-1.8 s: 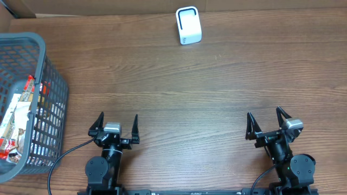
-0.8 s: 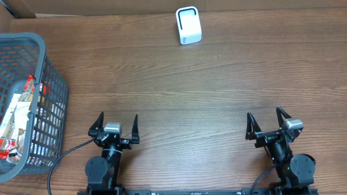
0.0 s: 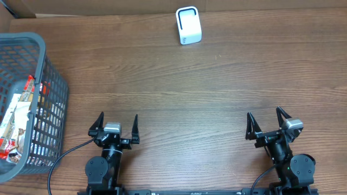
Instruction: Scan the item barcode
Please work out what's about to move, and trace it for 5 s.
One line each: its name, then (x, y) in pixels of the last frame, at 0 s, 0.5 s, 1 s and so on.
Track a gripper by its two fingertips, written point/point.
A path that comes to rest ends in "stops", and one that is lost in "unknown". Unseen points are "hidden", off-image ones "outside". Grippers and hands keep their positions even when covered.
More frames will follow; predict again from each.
left gripper: (102, 112)/(137, 114) (102, 112)/(137, 114) (102, 112)/(137, 114) (102, 112)/(137, 114) (102, 112)/(137, 114) (108, 111)/(142, 116) (127, 87)/(140, 92) (142, 63)/(139, 68) outside outside (12, 116)/(27, 118)
right gripper: (249, 112)/(278, 107) (249, 112)/(278, 107) (249, 112)/(278, 107) (249, 112)/(278, 107) (249, 112)/(278, 107) (250, 114)/(279, 108) (254, 118)/(261, 100) (256, 121)/(244, 94) (250, 118)/(237, 96) stops

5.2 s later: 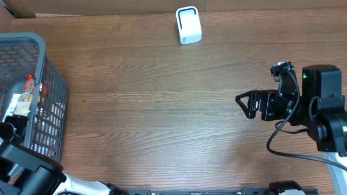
white and brown snack pouch: (20, 130) (20, 129) (21, 128) (21, 128) (21, 130) (15, 117) (1, 84) (36, 54) (146, 66) (182, 97) (196, 109)
left gripper: (12, 116)/(27, 118) (10, 109)/(26, 116) (8, 103)/(24, 114) (12, 107)/(28, 108) (10, 101)/(29, 109) (15, 103)/(28, 111) outside (31, 37)/(30, 44) (159, 52)/(157, 57) (199, 71)/(196, 84) (154, 61)/(153, 77)

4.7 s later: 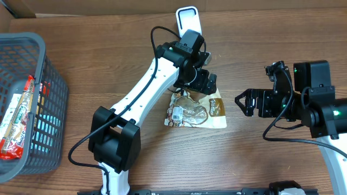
teal wipes packet: (46, 129) (46, 129) (46, 129) (46, 129) (46, 129) (44, 129) (37, 122) (23, 89) (58, 60) (131, 78) (143, 100)
left gripper: (215, 79)/(211, 94) (113, 49)/(114, 65) (36, 52)/(45, 66) (14, 91)/(30, 101) (21, 113)/(33, 119) (25, 116)/(34, 122) (27, 112)/(32, 119) (21, 80)/(22, 89) (60, 52)/(59, 62) (139, 63)/(138, 75) (154, 73)/(154, 89)

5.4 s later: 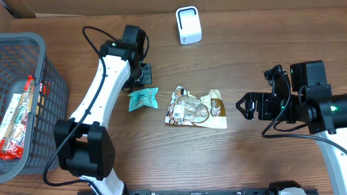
teal wipes packet: (143, 100) (143, 99) (141, 101) (136, 105) (131, 109) stops
red-ended spaghetti pack: (20, 118) (20, 118) (20, 118) (20, 118) (20, 118) (20, 118) (20, 118) (20, 116) (20, 113) (20, 111) (24, 87)
left gripper: (150, 66)/(150, 83) (153, 84)/(153, 99) outside outside outside outside (30, 84)/(29, 101) (27, 84)/(30, 98) (23, 82)/(31, 94) (18, 81)/(31, 90) (21, 73)/(28, 83)

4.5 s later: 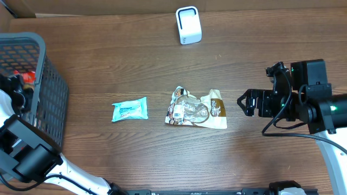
white and brown snack pouch: (196, 109) (196, 109) (196, 109) (197, 109) (207, 110) (223, 111) (226, 112) stops
red-ended spaghetti pack: (20, 111) (24, 87) (44, 72) (126, 92) (160, 103) (161, 106) stops
left gripper: (18, 81)/(31, 90) (21, 73)/(28, 83) (40, 68)/(42, 79) (128, 79)/(130, 92) (129, 65)/(135, 82) (71, 33)/(85, 57) (6, 68)/(17, 76) (14, 92)/(28, 101) (11, 102)/(25, 108) (12, 109)/(27, 115) (11, 126)/(26, 125)

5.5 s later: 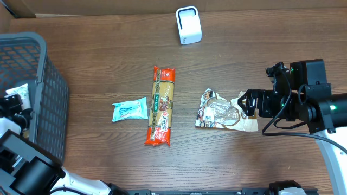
white and brown snack pouch: (226, 112) (226, 112) (226, 112) (226, 112) (226, 112) (226, 112) (226, 111) (224, 110) (225, 105) stops
white tube with gold cap: (22, 111) (10, 90) (29, 72) (148, 76) (182, 109) (185, 111) stops
left gripper: (16, 112)/(28, 111) (11, 93)/(19, 97) (34, 77)/(38, 85) (152, 80)/(149, 90) (186, 97)/(183, 113) (191, 87)/(190, 103) (191, 45)/(191, 63) (188, 23)/(184, 42) (186, 18)/(178, 40) (186, 18)/(178, 39) (183, 16)/(177, 38)
right gripper: (248, 115)/(238, 101) (248, 115)/(238, 100) (248, 114)/(238, 100) (248, 114)/(238, 100) (247, 114)/(238, 102) (244, 117)/(234, 108) (241, 136)/(227, 122) (234, 133)/(221, 120) (236, 123)/(226, 113) (237, 112)/(230, 100) (243, 122)/(236, 109)

